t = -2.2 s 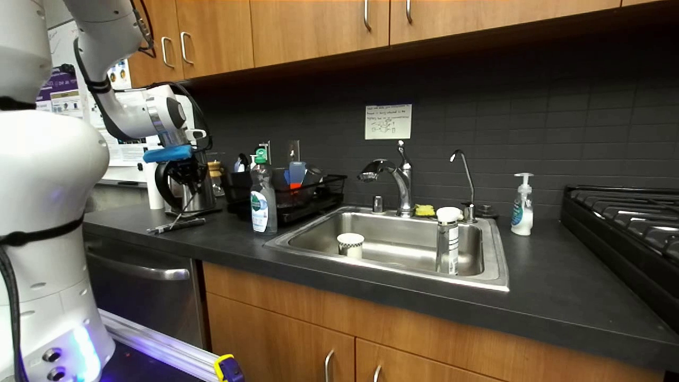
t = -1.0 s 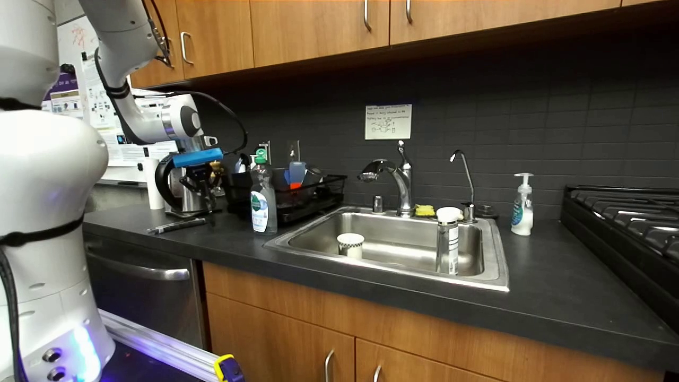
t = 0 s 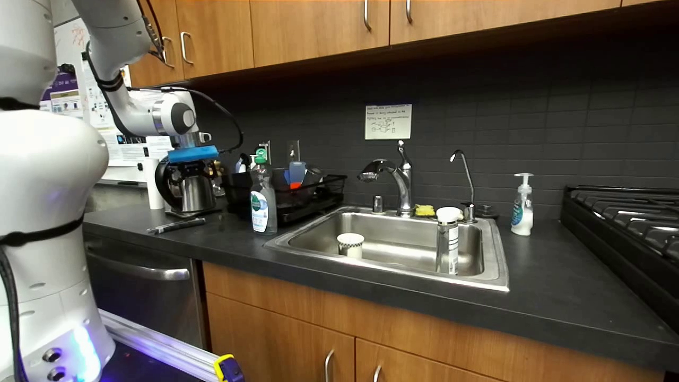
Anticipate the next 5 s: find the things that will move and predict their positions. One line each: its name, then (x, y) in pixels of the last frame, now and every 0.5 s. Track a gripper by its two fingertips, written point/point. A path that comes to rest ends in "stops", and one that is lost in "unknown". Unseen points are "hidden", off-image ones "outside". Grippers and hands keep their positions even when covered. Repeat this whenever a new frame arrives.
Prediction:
gripper: (210, 190)/(184, 195) (202, 186)/(175, 191) (197, 181)/(168, 186) (188, 179)/(161, 185) (187, 186)/(164, 193) (170, 196)/(150, 198) (171, 209)/(152, 207) (171, 218)/(152, 216) (176, 225)/(158, 222) (176, 229)/(165, 227) (174, 230)/(166, 229)

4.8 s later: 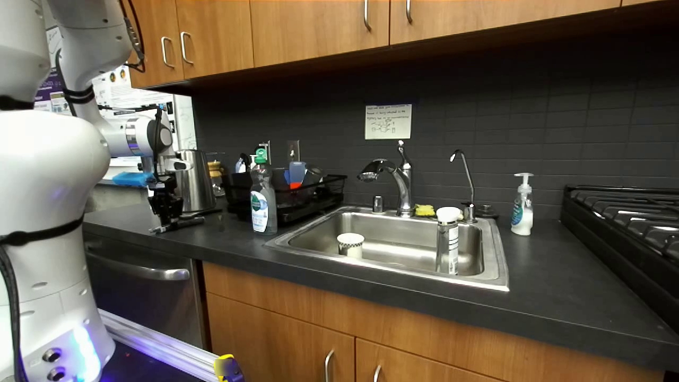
metal tongs with black tips: (177, 225) (171, 225) (156, 223) (139, 221) (124, 216) (111, 213) (109, 211) (111, 212) (120, 210) (129, 208) (134, 210)
gripper: (175, 230)/(167, 229) (169, 230)/(161, 228) (155, 227)/(146, 226) (138, 227)/(127, 225) (125, 220)/(113, 218) (112, 217)/(98, 216) (114, 213)/(100, 213) (115, 214)/(103, 215) (118, 211)/(108, 211) (128, 210)/(120, 209) (132, 212)/(125, 211)

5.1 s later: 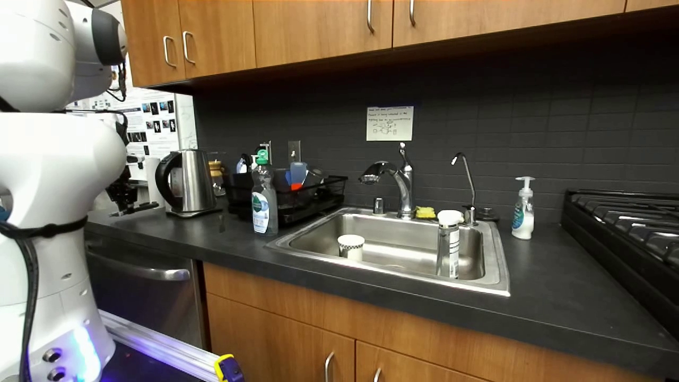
gripper: (132, 212)/(125, 212) (134, 210)/(124, 208) (136, 204)/(120, 203) (130, 198)/(113, 197) (125, 194)/(105, 193) (140, 194)/(116, 195) (171, 198)/(143, 200) (194, 200)/(165, 204) (206, 206)/(177, 209) (212, 212)/(183, 216) (216, 215)/(188, 219)

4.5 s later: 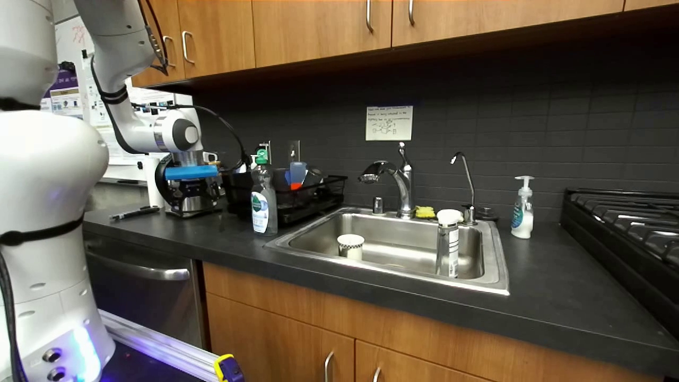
gripper: (212, 212)/(184, 216) (216, 215)/(188, 219) (218, 216)/(190, 220) (219, 217)/(192, 220) (219, 214)/(192, 218) (216, 209)/(188, 211) (215, 203)/(190, 206) (191, 207)/(173, 209) (191, 208)/(177, 208) (208, 207)/(196, 206) (208, 211)/(199, 209)

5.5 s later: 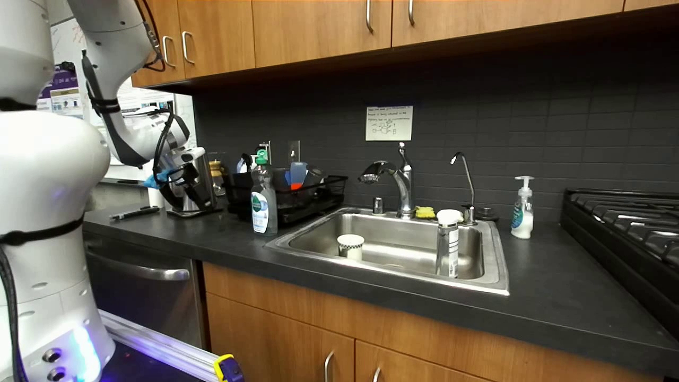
gripper: (213, 212)/(204, 209) (214, 214)/(207, 211) (217, 215)/(211, 211) (223, 217)/(216, 212) (226, 220)/(219, 216) (225, 218)/(219, 212) (226, 217)/(220, 211) (227, 220)/(221, 214) (227, 220)/(220, 215) (221, 223)/(214, 218) (211, 224)/(202, 220)

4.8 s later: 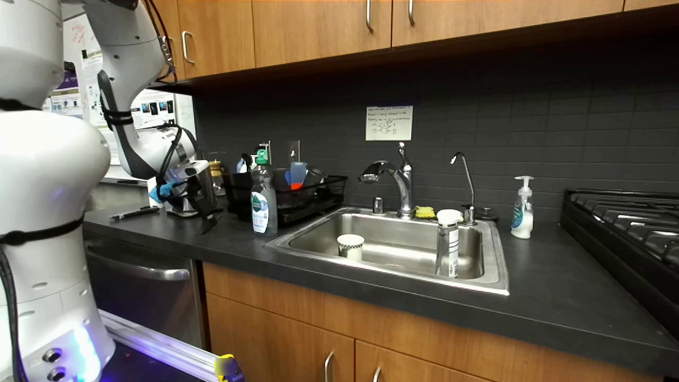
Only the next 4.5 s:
black plastic utensil: (211, 224) (211, 224) (211, 224) (211, 224) (211, 224) (211, 224) (211, 224) (208, 226) (202, 227) (192, 226)
gripper: (215, 224)/(207, 219) (206, 224)/(196, 219) (211, 214)/(201, 211) (215, 213)/(212, 212) (217, 216)/(217, 216) (219, 216)/(219, 216) (219, 216)/(219, 216) (215, 218)/(215, 218) (208, 221)/(208, 221) (194, 223)/(194, 223)

